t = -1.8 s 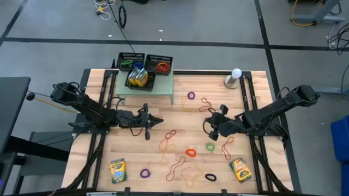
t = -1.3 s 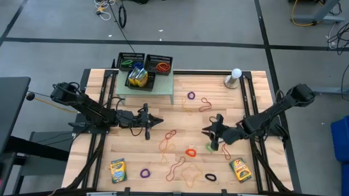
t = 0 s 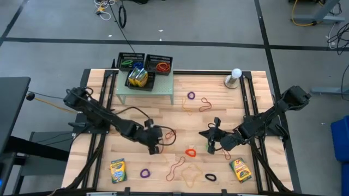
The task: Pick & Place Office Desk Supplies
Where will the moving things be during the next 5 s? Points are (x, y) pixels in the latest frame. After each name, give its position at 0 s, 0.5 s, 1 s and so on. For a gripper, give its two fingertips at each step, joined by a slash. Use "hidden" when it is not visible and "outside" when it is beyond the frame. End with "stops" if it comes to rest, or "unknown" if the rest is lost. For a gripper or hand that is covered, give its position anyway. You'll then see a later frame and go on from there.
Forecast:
red rubber band: (164, 145) (164, 145) (164, 148) hidden (161, 65) stops
orange hair tie: (191, 152) (191, 152) (191, 152) (191, 152) (191, 152) (191, 152) (191, 152) (191, 152) (191, 152) (188, 143) (184, 134)
robot's left gripper: (162, 135)/(162, 139) (162, 137)/(163, 141) (164, 141)/(164, 141) (165, 96)/(165, 96) (158, 58)/(158, 58) (155, 57)/(158, 60) (155, 62)/(157, 65) (158, 98)/(158, 99) (154, 117)/(154, 117) (153, 111)/(153, 112) (164, 121)/(165, 126)
robot's right gripper: (199, 133)/(199, 133) (199, 133)/(199, 133) (199, 133)/(199, 133) (200, 133)/(200, 132) (199, 132)/(199, 132) (199, 132)/(199, 132) (199, 131)/(199, 131) (201, 135)/(201, 134) (190, 150)/(190, 145) (188, 147)/(188, 146) (181, 123)/(182, 123)

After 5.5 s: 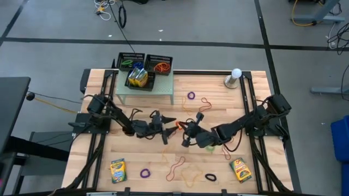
orange hair tie: (179, 125) (177, 125) (149, 94) (129, 67) (125, 56) (125, 58) (126, 63) stops
robot's left gripper: (176, 119)/(179, 127) (176, 124)/(176, 124) (153, 104)/(153, 105) (125, 64)/(125, 64) (123, 50)/(124, 50) (123, 56)/(125, 56) (118, 57)/(123, 59) (128, 73)/(130, 74) (143, 96)/(143, 97) (142, 103)/(142, 103) (140, 100)/(140, 101)
robot's right gripper: (179, 123)/(180, 122) (178, 126)/(179, 125) (180, 128)/(181, 124) (180, 128)/(180, 127) (179, 127)/(179, 127) (179, 127)/(179, 127) (179, 127)/(179, 127) (184, 125)/(184, 125) (200, 109)/(201, 108) (207, 106)/(211, 103) (208, 104)/(209, 103)

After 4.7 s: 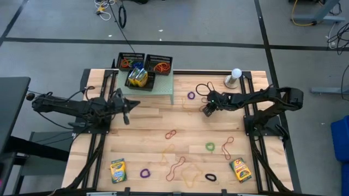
red rubber band: (206, 105) (204, 105) (190, 91) (168, 68) (163, 67) stops
robot's right gripper: (207, 106)/(211, 103) (207, 105)/(207, 104) (191, 86)/(191, 85) (173, 63)/(173, 63) (166, 64)/(168, 62) (169, 67)/(174, 62) (182, 105)/(182, 105) (200, 138)/(200, 137) (191, 163)/(191, 158) (184, 171)/(183, 166) (184, 168)/(184, 167)

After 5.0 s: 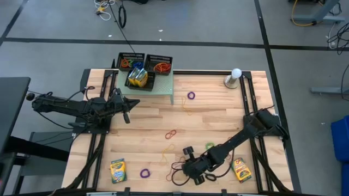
yellow rubber band: (190, 174) (181, 149) (168, 100) (160, 59) (159, 51) (158, 54) (160, 64) stops
robot's right gripper: (184, 168)/(184, 167) (181, 142)/(181, 142) (167, 94)/(167, 94) (162, 55)/(162, 55) (162, 49)/(162, 49) (161, 47)/(161, 47) (160, 57)/(161, 57) (163, 60)/(168, 55) (178, 87)/(178, 87) (188, 116)/(188, 116) (202, 134)/(202, 133)

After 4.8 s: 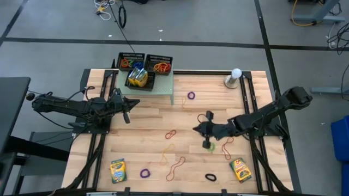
green hair tie: (210, 146) (210, 146) hidden hidden hidden hidden hidden hidden hidden (185, 123) (181, 125)
robot's left gripper: (140, 100)/(140, 101) (140, 100)/(140, 101) (140, 100)/(140, 101) (140, 100)/(140, 101) (140, 100)/(140, 101) (140, 100)/(140, 101) (140, 100)/(140, 101) (143, 102)/(143, 103) (152, 110)/(152, 112) (164, 118)/(165, 124) (177, 120)/(179, 127)
robot's right gripper: (193, 129)/(193, 128) (210, 145)/(210, 144) (209, 147)/(211, 142) (210, 148)/(211, 143) (209, 147)/(210, 144) (210, 147)/(211, 142) (212, 146)/(213, 141) (212, 146)/(212, 142) (200, 132)/(201, 132) (186, 120)/(186, 119) (183, 123)/(183, 122)

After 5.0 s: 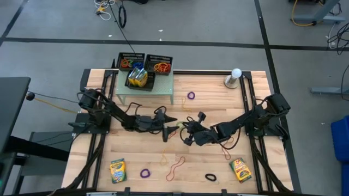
green hair tie: (181, 125) (175, 120) (170, 114) (146, 69) (132, 56) (125, 59) (124, 60) stops
robot's left gripper: (177, 120)/(179, 127) (178, 122)/(178, 123) (170, 112)/(170, 113) (144, 67)/(145, 67) (129, 54)/(130, 55) (123, 57)/(126, 58) (116, 55)/(121, 57) (127, 80)/(128, 81) (139, 94)/(139, 95) stops
robot's right gripper: (183, 123)/(183, 122) (182, 124)/(182, 124) (181, 126)/(184, 122) (182, 125)/(183, 125) (182, 125)/(182, 125) (182, 125)/(183, 125) (183, 125)/(183, 125) (182, 130)/(183, 130) (176, 130)/(176, 127) (172, 135)/(171, 130) (172, 134)/(172, 134)

